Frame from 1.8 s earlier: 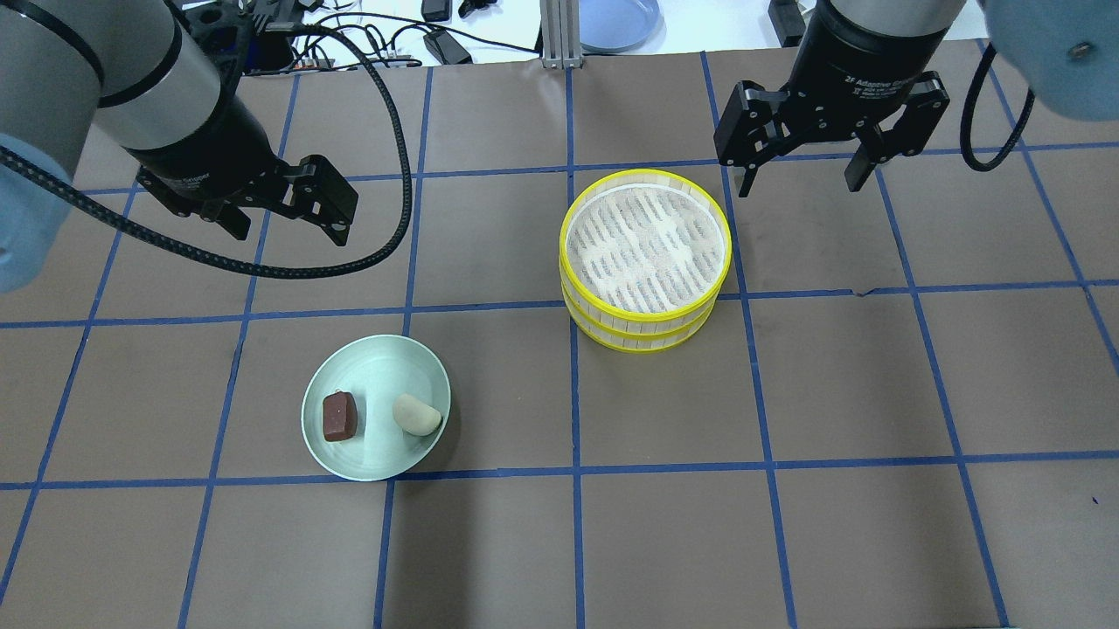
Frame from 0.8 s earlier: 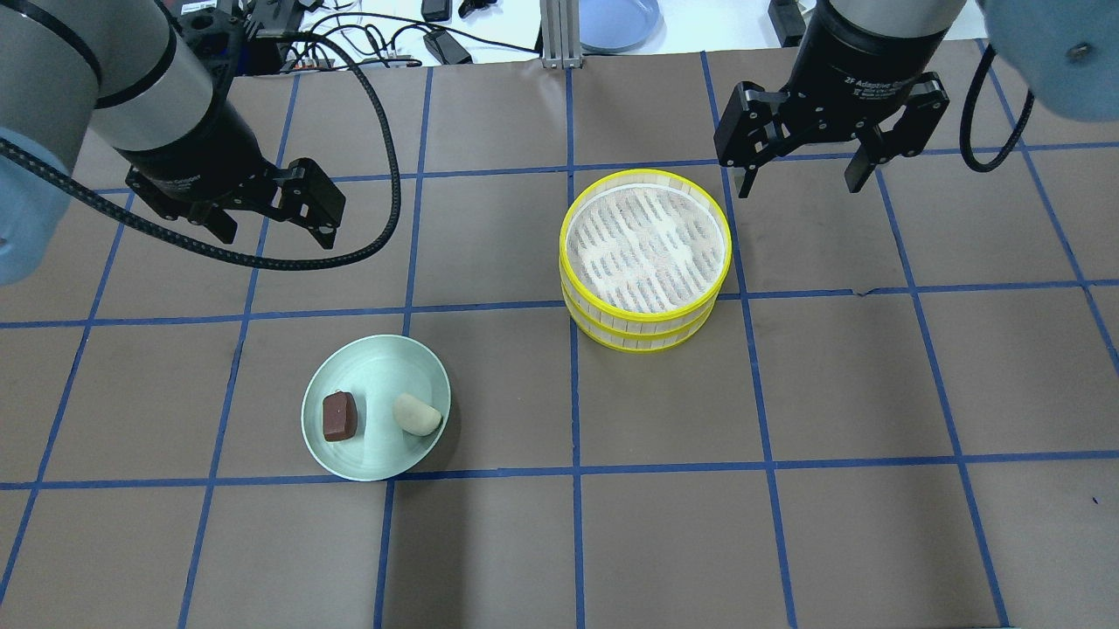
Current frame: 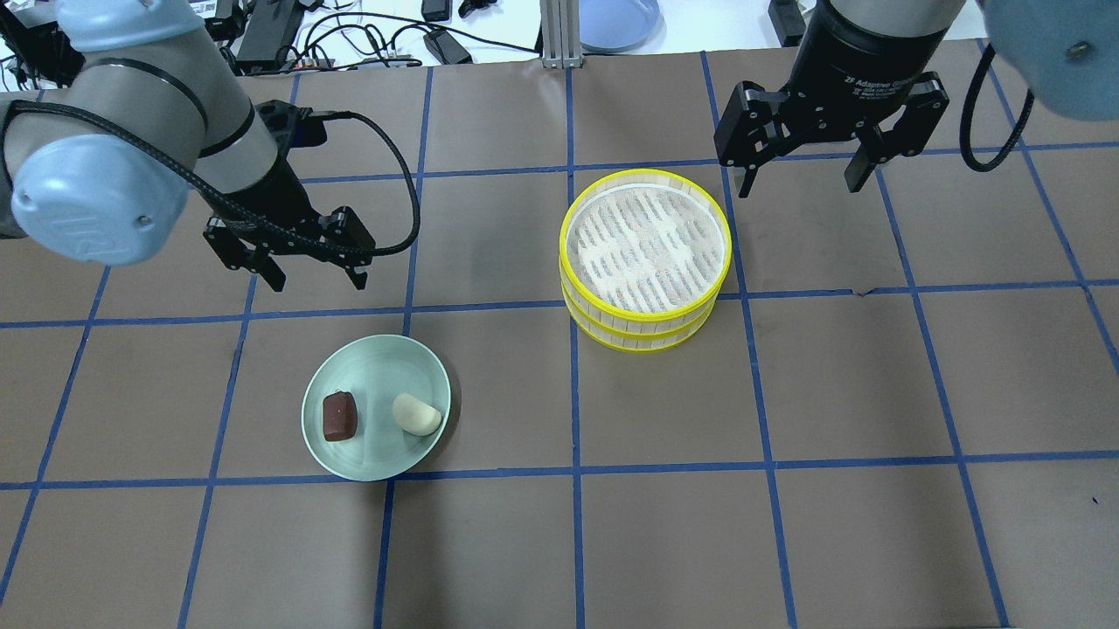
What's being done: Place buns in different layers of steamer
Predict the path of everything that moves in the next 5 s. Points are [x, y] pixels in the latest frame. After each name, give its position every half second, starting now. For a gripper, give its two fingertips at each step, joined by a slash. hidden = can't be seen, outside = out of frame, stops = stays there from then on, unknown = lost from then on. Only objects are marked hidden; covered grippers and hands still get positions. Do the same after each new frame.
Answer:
white bun: [416, 414] [416, 414] [416, 414] [416, 414] [416, 418] [411, 383] [388, 346] [361, 313] [337, 282] [314, 249] [352, 226]
yellow-rimmed steamer tray: [645, 252] [645, 252] [645, 252] [645, 252] [645, 252] [645, 252] [645, 252] [645, 252] [653, 240] [670, 221] [743, 183]
robot's left gripper: [284, 286]/[359, 283] [335, 341]/[400, 337] [370, 378]/[429, 369] [380, 405]/[434, 396] [399, 413]/[421, 409] [401, 378]/[409, 376] [385, 326]/[389, 325] [352, 302]/[358, 302] [330, 273]/[335, 273] [303, 237]/[309, 237] [339, 212]/[344, 211]
robot's right gripper: [743, 191]/[844, 187] [743, 191]/[844, 187] [743, 192]/[844, 188] [744, 195]/[845, 191] [742, 202]/[841, 198] [726, 220]/[819, 217] [704, 239]/[783, 237] [692, 254]/[747, 253] [715, 254]/[724, 254] [751, 223]/[758, 223] [847, 183]/[855, 184]

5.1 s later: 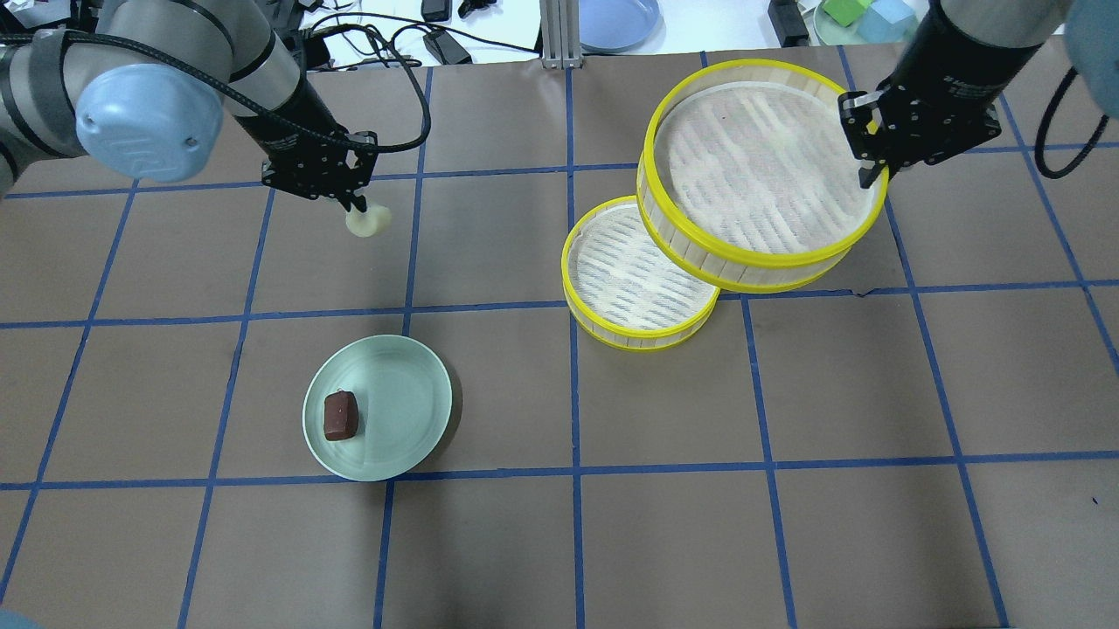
white bun: [367, 220] [510, 220] [597, 227] [610, 242] [606, 260] [600, 261] [596, 260] [596, 260] hidden hidden hidden
yellow-rimmed steamer tray: [762, 176] [845, 178] [873, 187] [877, 193] [876, 198] [854, 196] [808, 197] [686, 211] [660, 232] [649, 245] [649, 248]
robot's left gripper: [360, 209]/[366, 207] [494, 210]/[498, 208] [594, 221]/[598, 219] [614, 235]/[624, 229] [579, 224]/[632, 192] [491, 192]/[551, 162] [338, 206]/[405, 189] [272, 252]/[336, 239] [282, 312]/[345, 297] [299, 379]/[363, 359] [303, 411]/[367, 392]
robot's right gripper: [865, 183]/[873, 184] [946, 183]/[954, 184] [980, 192]/[988, 193] [979, 203]/[987, 203] [979, 205]/[986, 206] [976, 209]/[984, 209] [901, 197]/[908, 198] [766, 214]/[772, 215] [738, 234]/[744, 234] [727, 248]/[733, 248] [725, 247]/[731, 247]

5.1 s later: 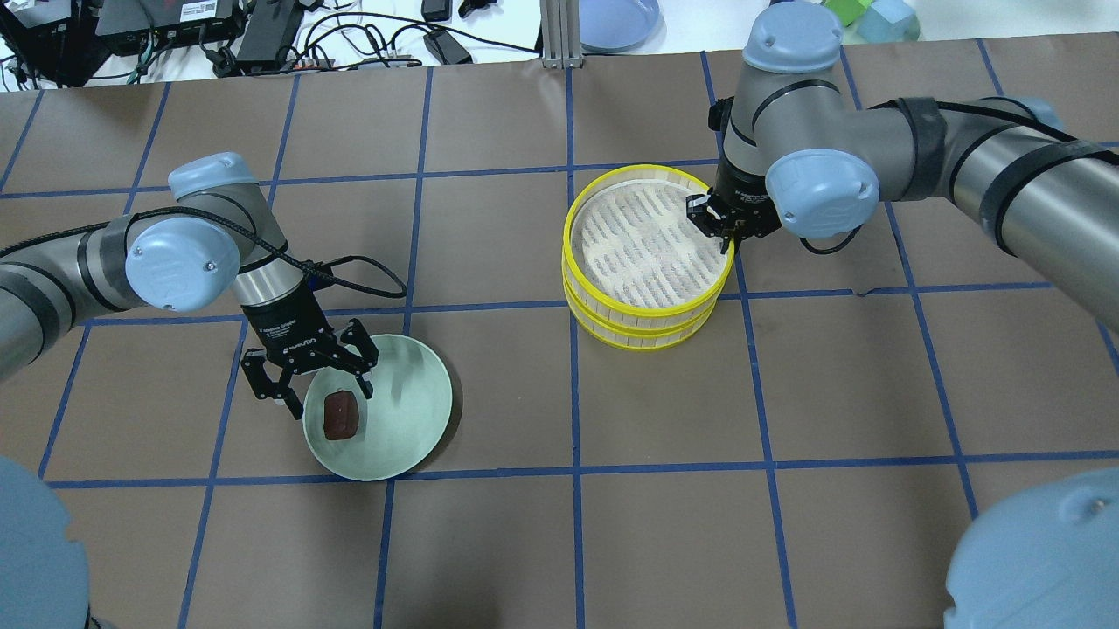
brown bun: [339, 416] [341, 415] [343, 409] [356, 312] [436, 233] [568, 205] [612, 214] [623, 216] [630, 218] stops
robot's left gripper: [305, 415]/[368, 396] [315, 424]/[372, 406] [340, 415]/[351, 411] [327, 308]/[335, 305] [433, 226]/[439, 222] [564, 205]/[569, 200] [612, 221]/[628, 203] [587, 231]/[632, 185] [540, 226]/[597, 191] [424, 199]/[494, 179] [277, 180]/[365, 173]
robot's right gripper: [725, 248]/[731, 248] [721, 252]/[729, 252] [716, 223]/[762, 221] [754, 150]/[853, 147] [773, 165]/[882, 161] stops

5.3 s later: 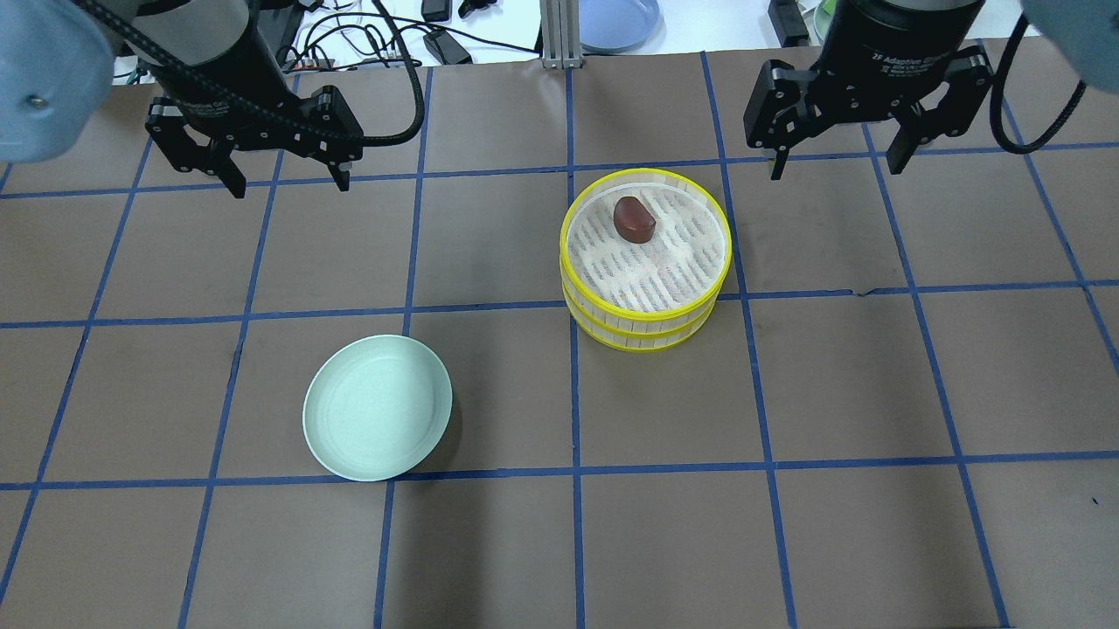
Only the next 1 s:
robot's left gripper: [247, 192]/[342, 185] [249, 206]/[347, 196] [256, 218]/[353, 206]

